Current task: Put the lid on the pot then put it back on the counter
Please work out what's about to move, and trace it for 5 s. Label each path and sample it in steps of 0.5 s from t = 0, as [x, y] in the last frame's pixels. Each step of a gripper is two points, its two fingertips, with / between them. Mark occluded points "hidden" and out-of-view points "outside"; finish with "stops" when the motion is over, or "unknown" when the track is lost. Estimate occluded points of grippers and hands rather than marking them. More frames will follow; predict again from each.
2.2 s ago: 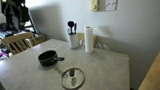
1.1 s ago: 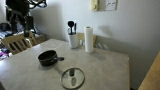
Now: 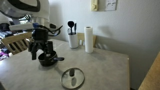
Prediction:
glass lid with black knob: [72, 78] [72, 78] [72, 78] [72, 78] [72, 78] [73, 78] [75, 78] [77, 74] [80, 70] [76, 60] [72, 50]
gripper: [47, 61]/[35, 60] [53, 61]/[42, 60] [68, 67]/[56, 65] [70, 69]/[57, 68] [73, 69]/[61, 68] [78, 74]/[67, 73] [79, 75]/[73, 74] [78, 73]/[73, 73] [82, 66]/[77, 66] [80, 53]/[75, 55] [74, 45]/[69, 47]

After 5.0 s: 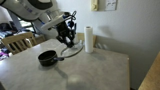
glass lid with black knob: [72, 50] [63, 49] [58, 49] [49, 49] [44, 51] [47, 54] [50, 54] [49, 54] [47, 54] [45, 55] [45, 55]
gripper: [74, 45]/[69, 47] [65, 44]/[61, 46] [59, 45]/[56, 46] [49, 45]/[45, 46] [46, 48]/[43, 49] [48, 50]/[44, 51] [53, 51]/[50, 52] [51, 51]/[48, 51] [49, 51]/[46, 52] [47, 51]/[43, 52] [47, 51]/[43, 52]

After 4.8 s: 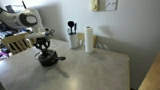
gripper: [47, 52]/[43, 52] [48, 51]/[44, 52] [49, 52]/[45, 53] [50, 52]/[45, 53] [52, 51]/[43, 53] [53, 49]/[44, 51] [53, 49]/[44, 50] [53, 50]/[43, 51] [52, 51]/[43, 53] [51, 52]/[42, 54] [49, 53]/[45, 53]

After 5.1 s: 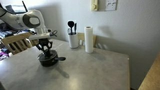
glass lid with black knob: [48, 55] [49, 56] [49, 54] [57, 53] [65, 51] [75, 52] [83, 60] [85, 68] [82, 71] [79, 74] [79, 75]
gripper: [49, 53]/[45, 54] [51, 54]/[46, 54] [51, 51]/[47, 52] [54, 48]/[49, 49] [66, 47]/[61, 48] [75, 48]/[70, 49] [89, 56]/[82, 58] [86, 66]/[80, 67] [81, 67]/[76, 67] [80, 70]/[75, 71] [81, 72]/[76, 72]

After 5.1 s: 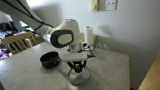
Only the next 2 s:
gripper: [81, 72]/[76, 72] [82, 71]/[76, 72] [87, 64]/[76, 65] [90, 54]/[78, 57] [90, 51]/[78, 54]

